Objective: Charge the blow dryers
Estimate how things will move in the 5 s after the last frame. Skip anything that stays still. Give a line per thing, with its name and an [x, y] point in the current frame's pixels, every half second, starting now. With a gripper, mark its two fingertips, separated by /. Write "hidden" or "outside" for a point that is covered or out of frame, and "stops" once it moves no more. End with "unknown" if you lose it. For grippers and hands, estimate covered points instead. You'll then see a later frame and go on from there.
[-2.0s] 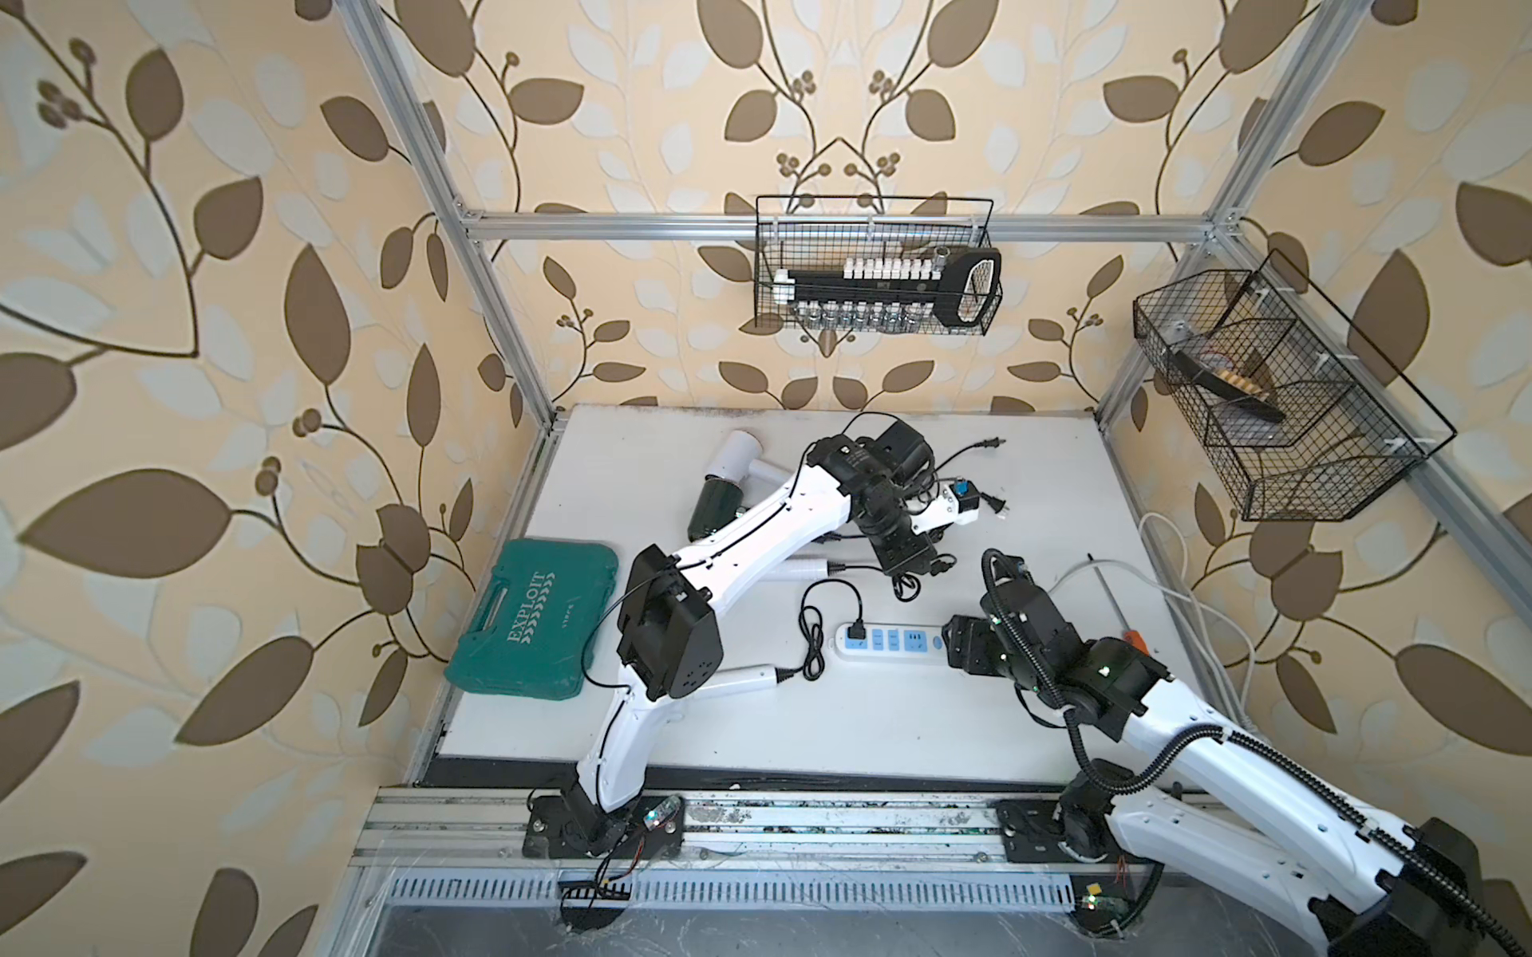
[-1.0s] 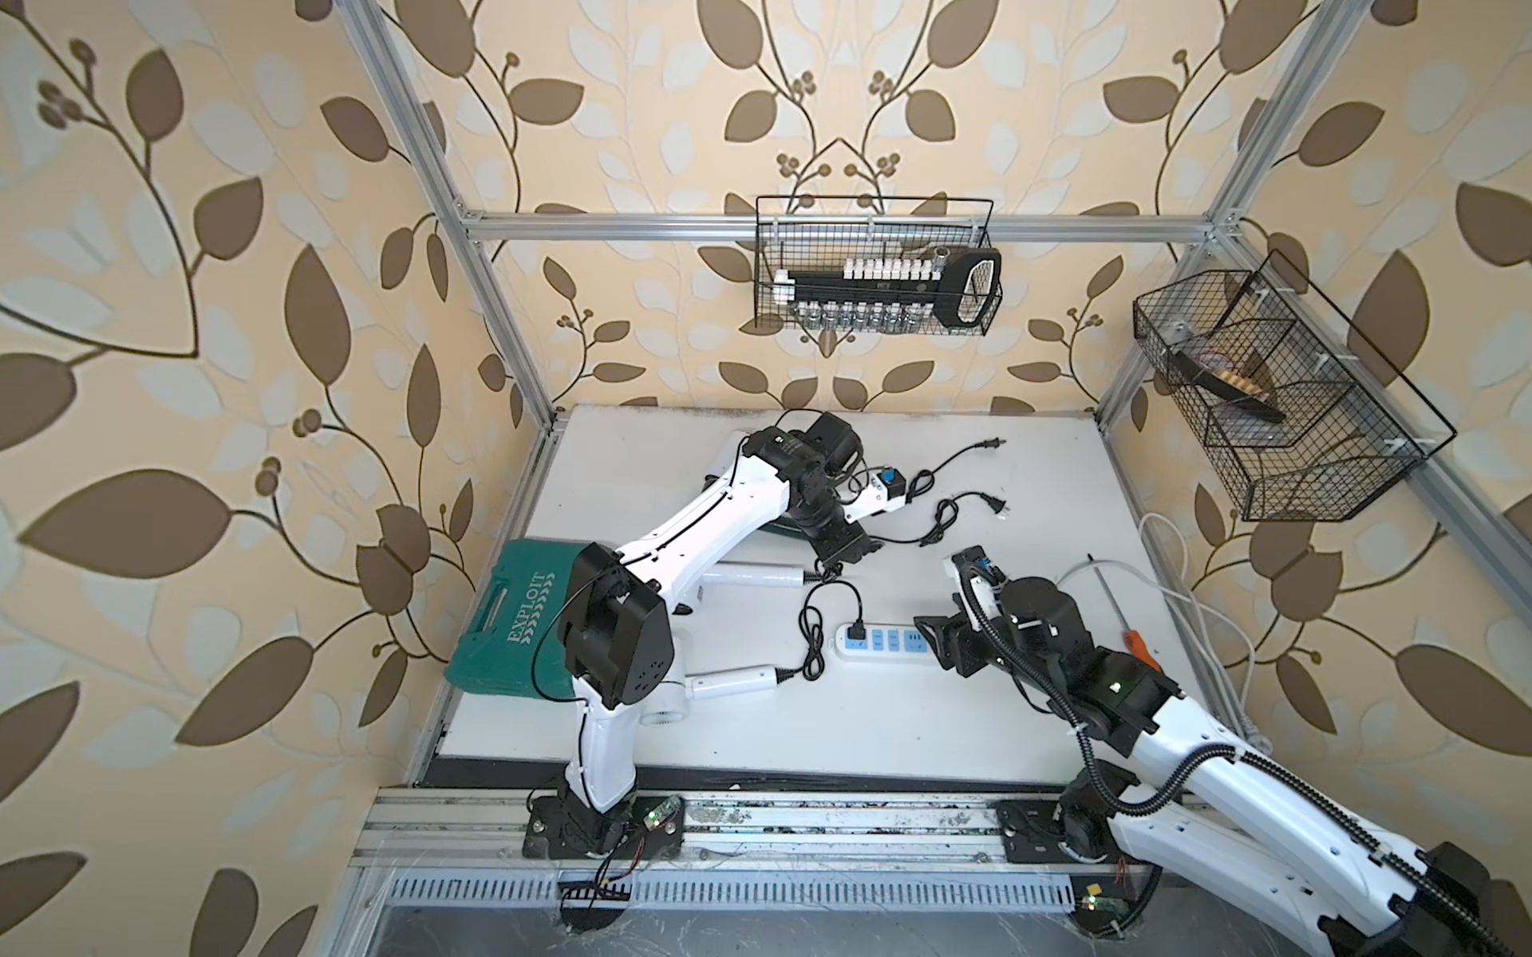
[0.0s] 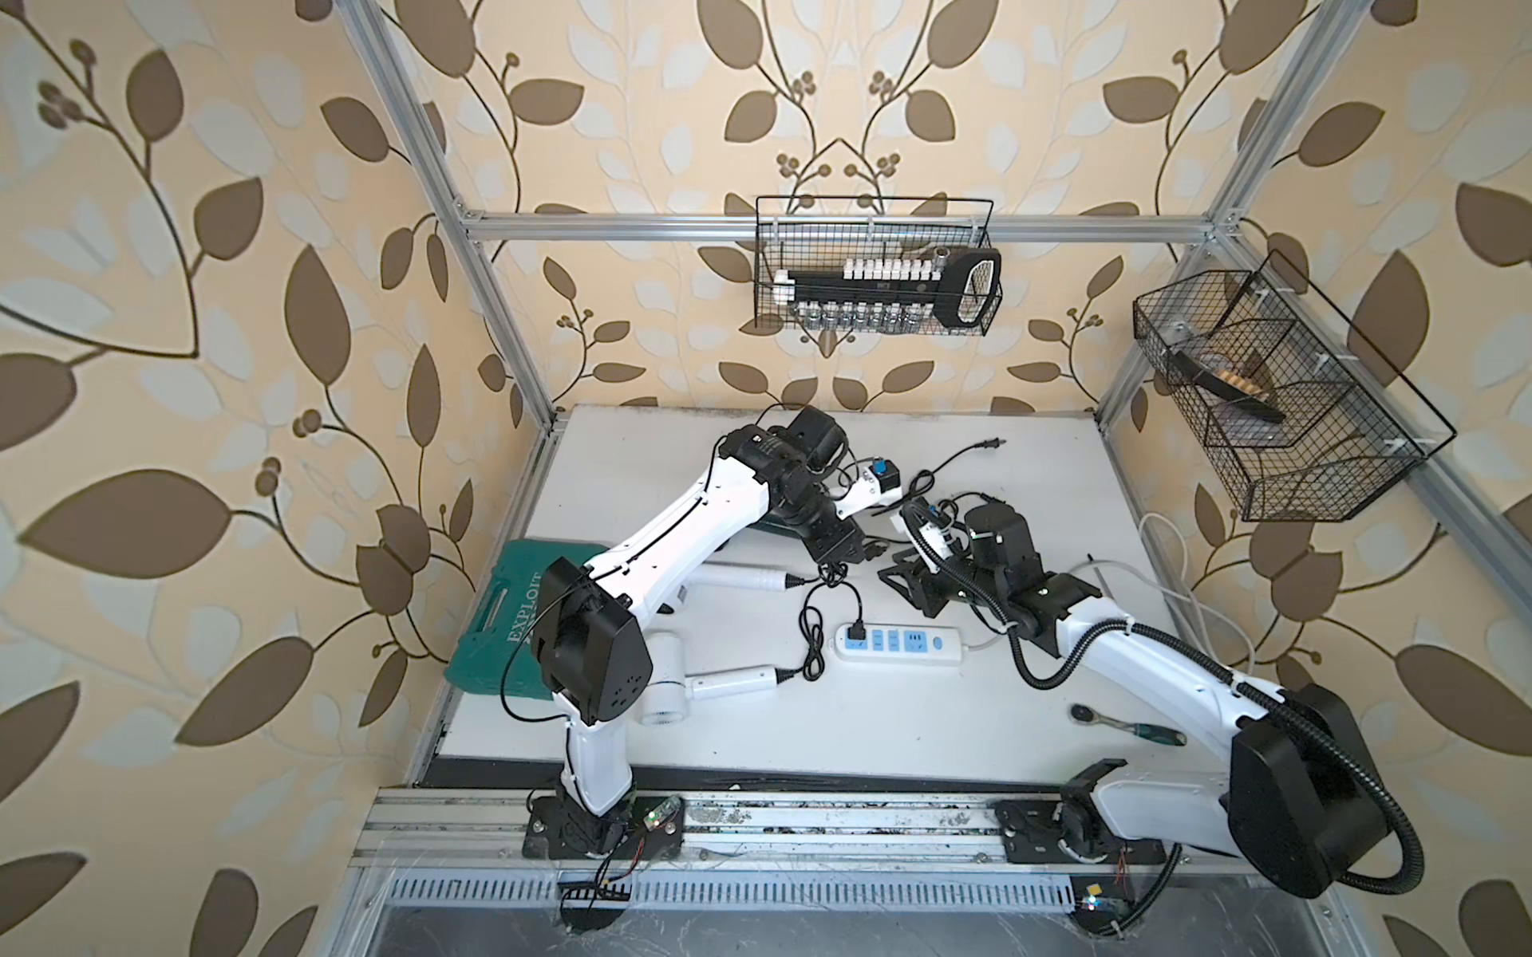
black plug of white dryer: [876, 548] [878, 548] [878, 548] [878, 548] [878, 548] [878, 548] [878, 548] [878, 548] [878, 548] [890, 552] [920, 562]
robot's left gripper: [861, 556]/[861, 557] [862, 556]/[862, 557] [863, 555]/[863, 556] [863, 556]/[863, 556] [862, 556]/[863, 557] [861, 557]/[862, 558] [863, 558]/[863, 559] [864, 557]/[864, 557] [864, 556]/[864, 557] [862, 550]/[867, 557] [839, 532]/[851, 544]
robot's right gripper: [879, 574]/[893, 560] [882, 560]/[897, 547] [876, 561]/[891, 548] [872, 552]/[884, 539] [872, 551]/[883, 540] [875, 554]/[885, 544] [874, 549]/[887, 538] [869, 551]/[881, 540] [869, 550]/[878, 542] [880, 547]/[885, 543] [921, 563]/[928, 561]

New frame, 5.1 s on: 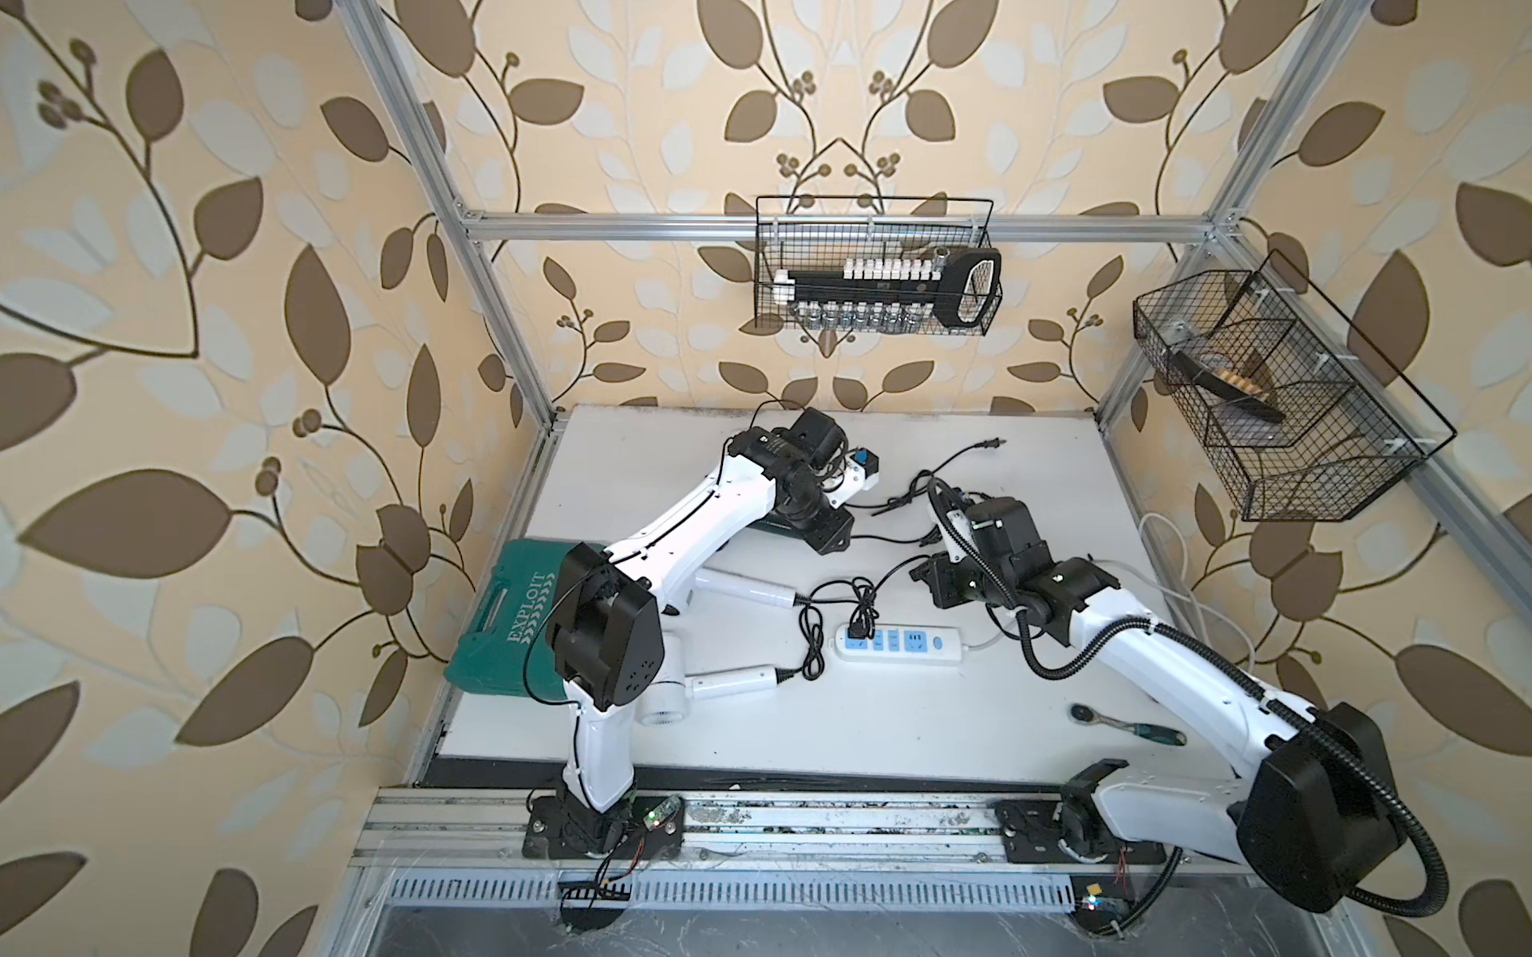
black plug of white dryer: [926, 565] [893, 608] [894, 623] [895, 639] [885, 636] stops
robot's left gripper: [835, 535]/[847, 547] [799, 585]/[813, 596] [815, 594]/[825, 604] stops
robot's right gripper: [919, 571]/[926, 569] [888, 613]/[895, 610] [889, 633]/[892, 626] [894, 644]/[894, 637] [882, 639]/[883, 632] stops

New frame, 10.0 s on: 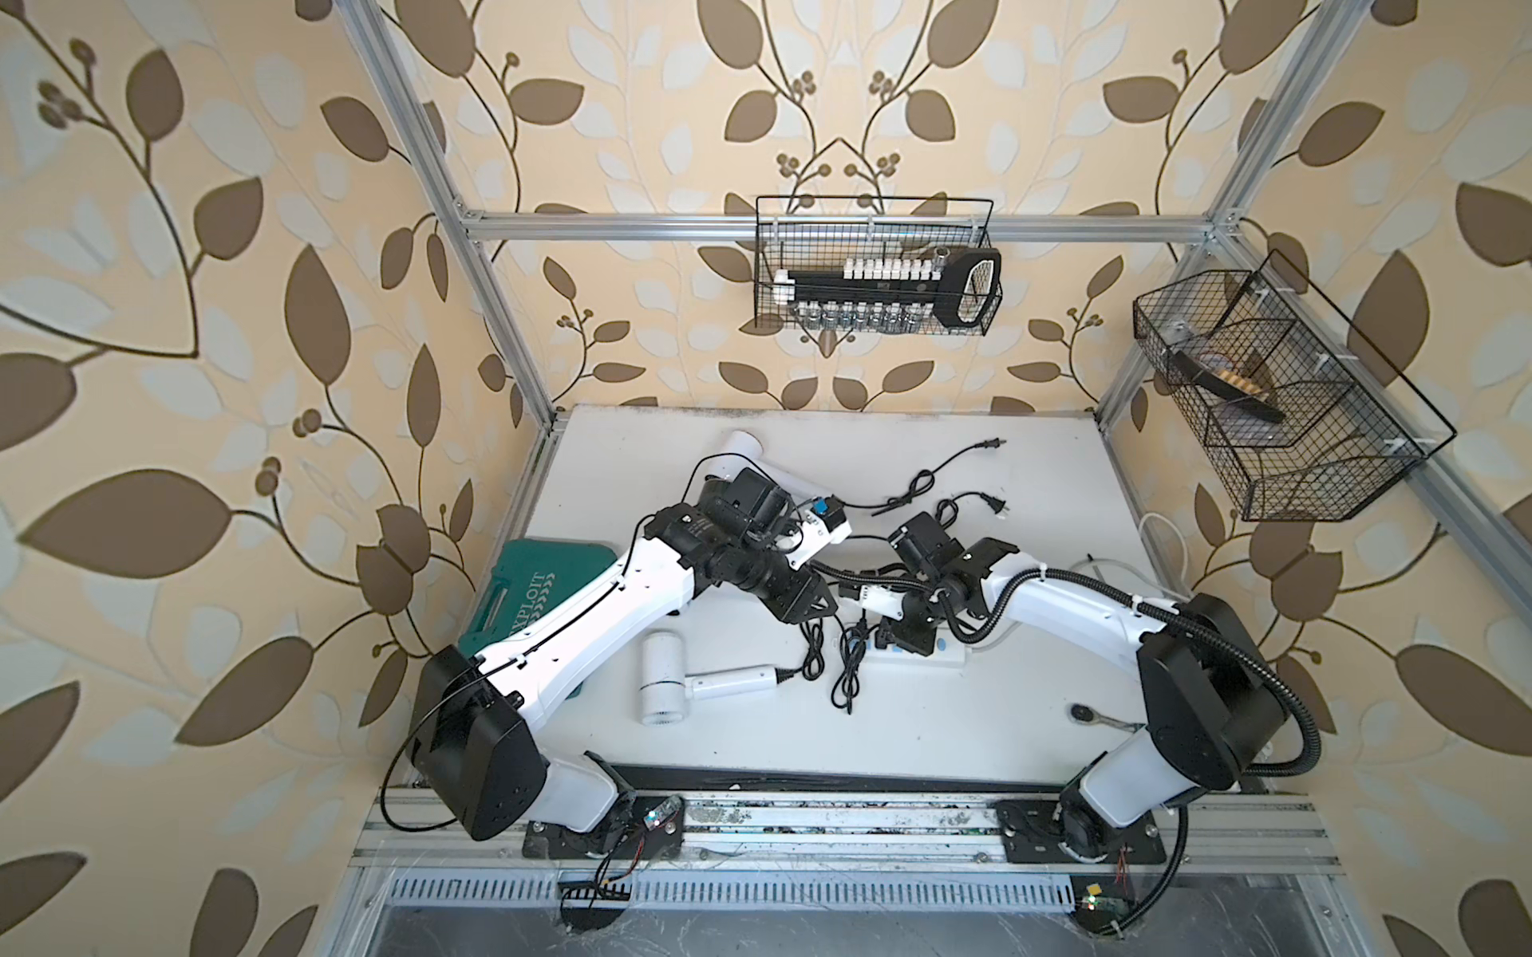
dark green blow dryer: [744, 514] [744, 514] [744, 514] [744, 514] [744, 514] [744, 514] [744, 514] [744, 514] [744, 514] [733, 514] [694, 513]
black plug of green dryer: [993, 502] [993, 502] [993, 502] [993, 502] [993, 502] [993, 502] [993, 502] [993, 502] [993, 502] [985, 507] [953, 520]
robot's left gripper: [824, 597]/[835, 609] [824, 597]/[835, 610] [823, 597]/[836, 610] [824, 598]/[836, 610] [824, 597]/[837, 610] [823, 596]/[837, 609] [869, 523]/[883, 535] [889, 514]/[905, 528] [885, 526]/[903, 537] [845, 534]/[860, 539] [792, 530]/[807, 533]
robot's right gripper: [882, 640]/[884, 634] [883, 640]/[885, 633] [882, 639]/[884, 632] [891, 662]/[913, 610] [906, 619]/[954, 585] [947, 629]/[1001, 623] [950, 652]/[1000, 650] stops

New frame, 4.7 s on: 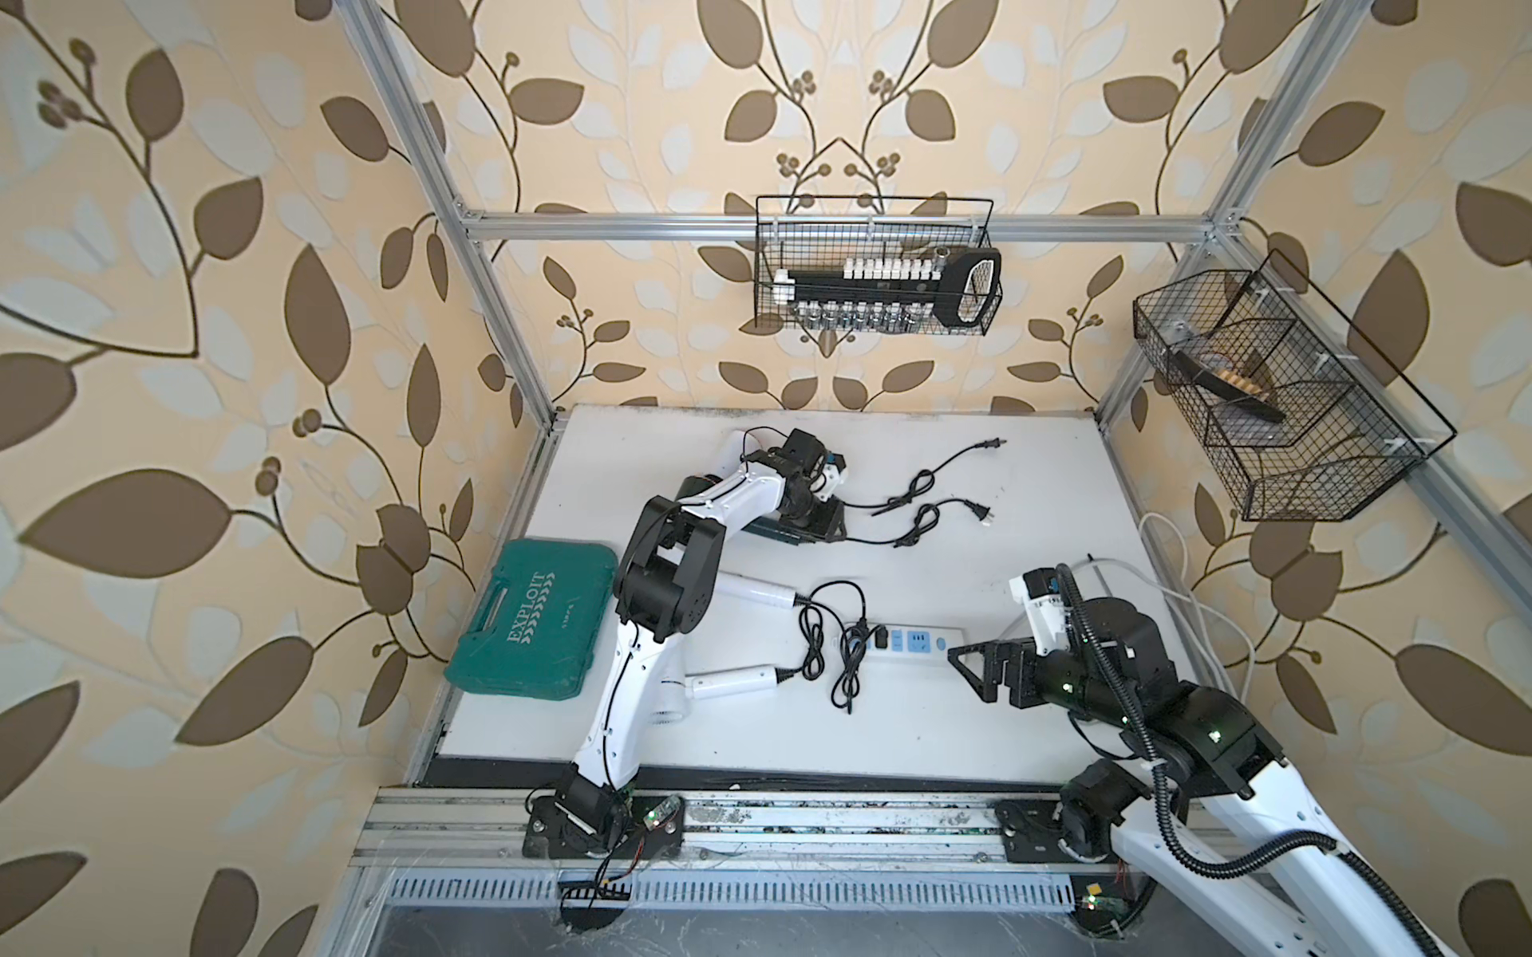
dark green blow dryer: [725, 514] [673, 512] stops
black plug of green dryer: [979, 510] [936, 526] [936, 526] [936, 526] [936, 526] [940, 536] [912, 548] [904, 529] stops
robot's left gripper: [827, 532]/[843, 536] [773, 527]/[788, 528] [860, 496]/[876, 505] [846, 518]/[865, 529] [853, 527]/[872, 539] [870, 539]/[872, 540] [860, 531]/[862, 533] [855, 510]/[857, 513] stops
robot's right gripper: [950, 655]/[998, 649] [950, 656]/[998, 650] [953, 656]/[1002, 651] [952, 654]/[1003, 650] [951, 654]/[1002, 650] [950, 654]/[1002, 651] [950, 626]/[1006, 619] [936, 589]/[988, 567] [909, 555]/[932, 545] [903, 536]/[929, 525] [895, 531]/[920, 523]

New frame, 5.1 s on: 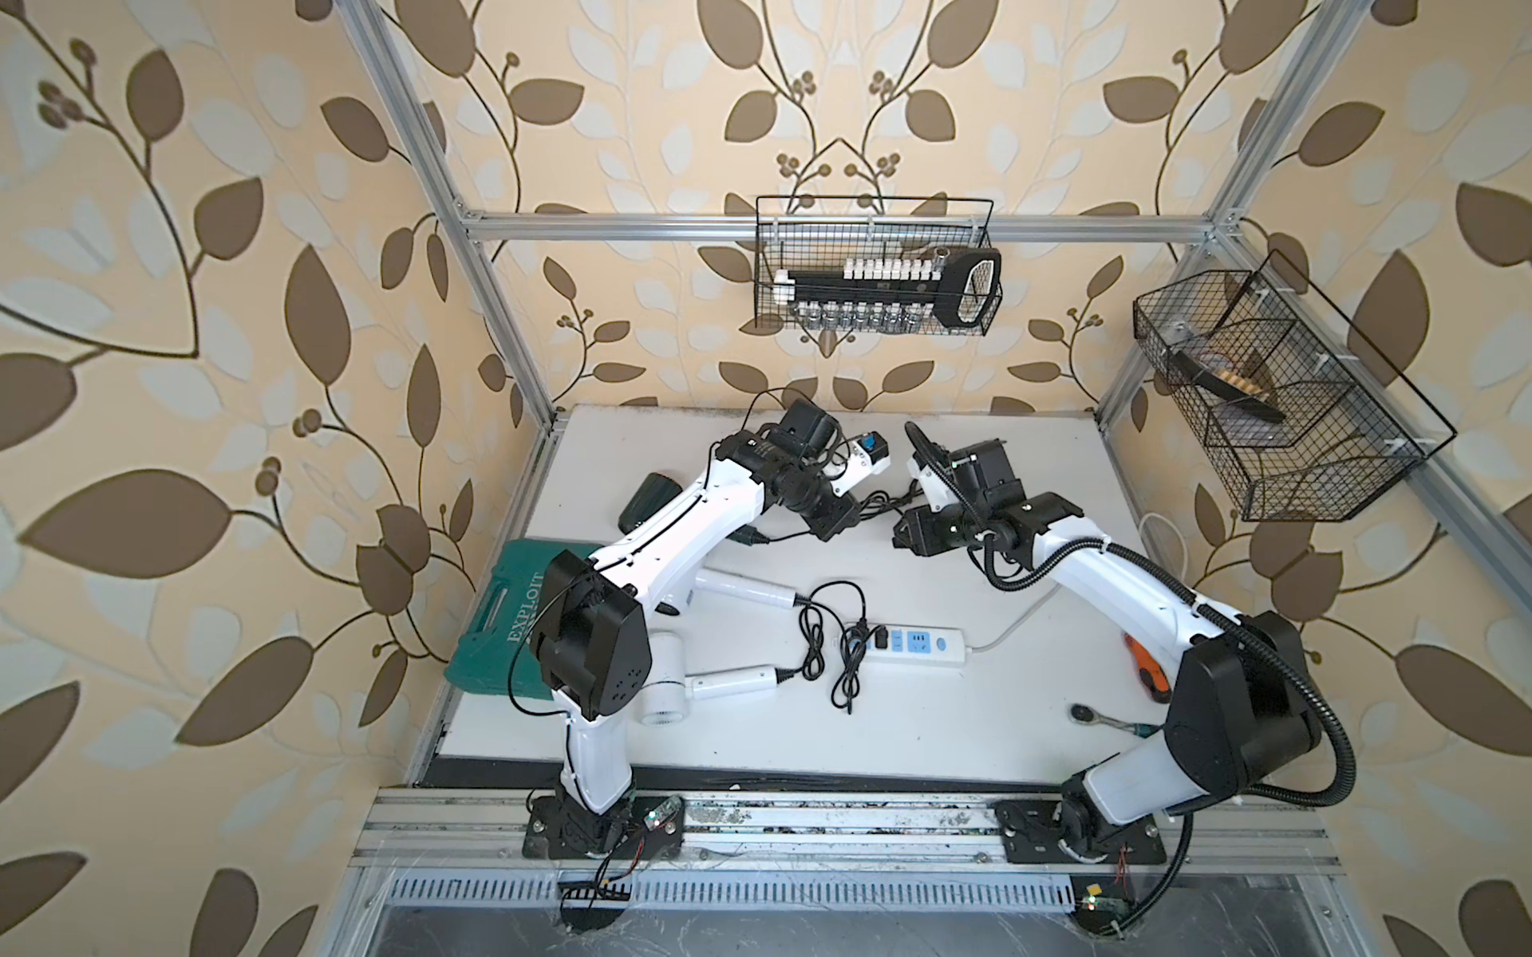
black plug of green dryer: [903, 538] [901, 541] [900, 544] [908, 553] [920, 565] [933, 577] [941, 581] [943, 583] [941, 586] [941, 592] [947, 597]
robot's left gripper: [856, 518]/[858, 521] [856, 518]/[858, 521] [858, 520]/[860, 523] [858, 513]/[861, 516] [848, 489]/[870, 504] [817, 524]/[841, 536] [803, 550]/[828, 563] [807, 566]/[831, 578] [799, 556]/[824, 566] [766, 532]/[822, 547] [767, 526]/[823, 540]
robot's right gripper: [895, 530]/[919, 524] [894, 534]/[914, 529] [902, 534]/[905, 533] [911, 543]/[914, 543] [915, 558]/[918, 558] [930, 577]/[934, 577] [945, 577]/[948, 578] [947, 577]/[950, 577] [944, 583]/[948, 583] [943, 587]/[946, 588] [956, 592]/[959, 592]

